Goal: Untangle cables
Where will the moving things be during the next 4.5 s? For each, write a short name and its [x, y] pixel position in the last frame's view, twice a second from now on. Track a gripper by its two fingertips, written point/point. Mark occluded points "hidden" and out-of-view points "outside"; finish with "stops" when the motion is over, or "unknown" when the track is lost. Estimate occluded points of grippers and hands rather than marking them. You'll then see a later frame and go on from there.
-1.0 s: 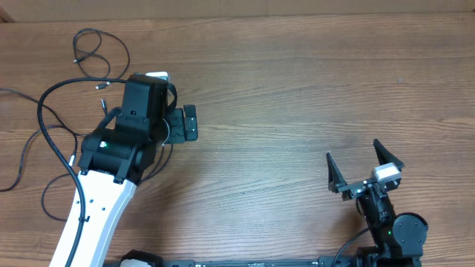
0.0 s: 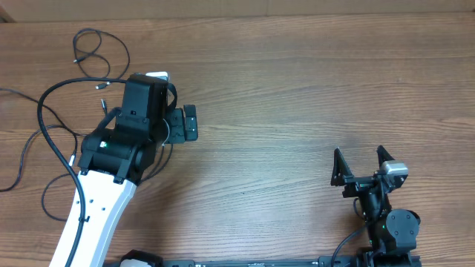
robot's left gripper: [147, 119]/[189, 116] [147, 119]/[189, 116] [139, 137]/[181, 133] [135, 160]/[174, 159] [130, 159]/[169, 158] [123, 157]/[163, 154] stops

